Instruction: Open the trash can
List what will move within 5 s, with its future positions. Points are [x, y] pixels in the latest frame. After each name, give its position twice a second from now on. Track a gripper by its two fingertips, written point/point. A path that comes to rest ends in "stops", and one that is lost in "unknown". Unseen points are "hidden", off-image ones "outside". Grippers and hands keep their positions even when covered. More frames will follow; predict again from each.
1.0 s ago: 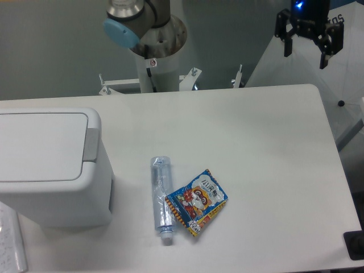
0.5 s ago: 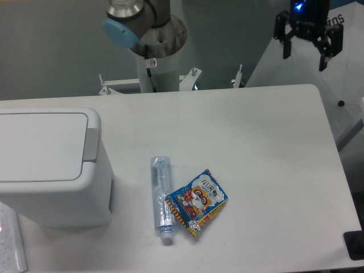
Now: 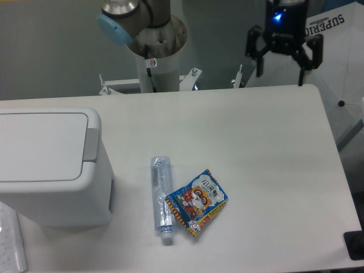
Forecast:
white trash can lid: [42, 147] [42, 147] [42, 147] [42, 147] [42, 147] [42, 147] [42, 147] [42, 147] [42, 147] [42, 147] [28, 134]
gripper: [302, 83]/[263, 75] [257, 100]/[214, 94] [206, 127]/[162, 125] [164, 150]/[120, 149] [143, 154]/[99, 152] [135, 154]/[92, 152] [135, 154]/[93, 153] stops

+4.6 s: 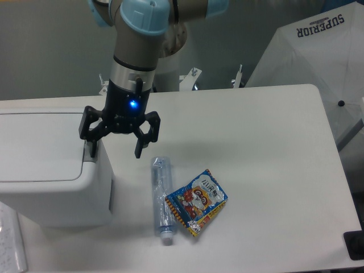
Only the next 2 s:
white trash can lid: [42, 147] [27, 133] [11, 119] [3, 122] [1, 130]
gripper: [136, 156]/[94, 155] [136, 156]/[94, 155] [136, 156]/[94, 155] [136, 155]/[93, 153] [179, 147]/[133, 151]

